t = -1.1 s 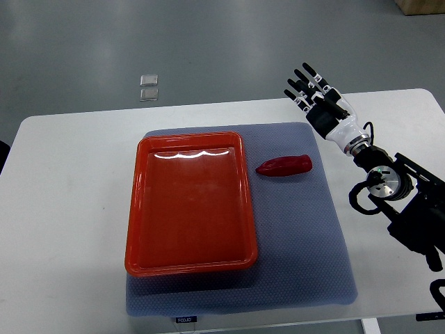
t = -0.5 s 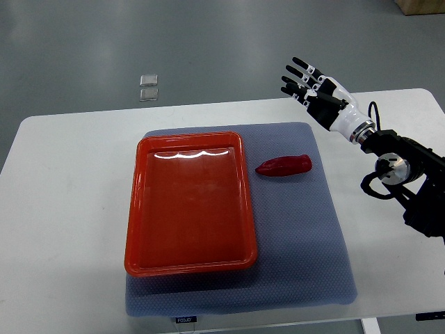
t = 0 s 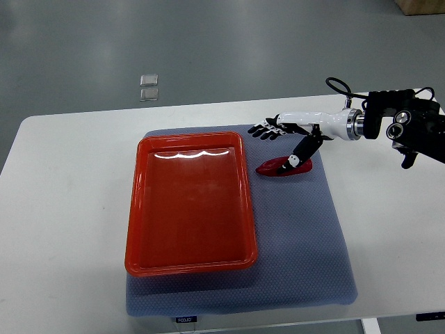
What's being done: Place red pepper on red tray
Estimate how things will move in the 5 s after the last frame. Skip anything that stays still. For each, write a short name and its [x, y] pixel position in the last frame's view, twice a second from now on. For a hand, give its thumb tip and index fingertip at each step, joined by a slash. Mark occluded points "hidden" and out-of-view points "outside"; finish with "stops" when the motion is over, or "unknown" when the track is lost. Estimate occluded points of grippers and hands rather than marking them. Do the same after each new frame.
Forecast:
red pepper: [284, 166] [284, 166] [284, 166] [285, 167] [289, 155] [262, 132] [210, 142] [200, 167] [192, 187] stops
black and white robot hand: [280, 171]/[252, 134] [285, 179]/[256, 141] [290, 182]/[263, 150] [293, 181]/[272, 157] [297, 164]/[282, 146] [271, 142]/[255, 123] [220, 150]/[202, 131] [211, 173]/[189, 155] [198, 185]/[174, 163] [197, 141]/[177, 101] [272, 72]/[268, 35]

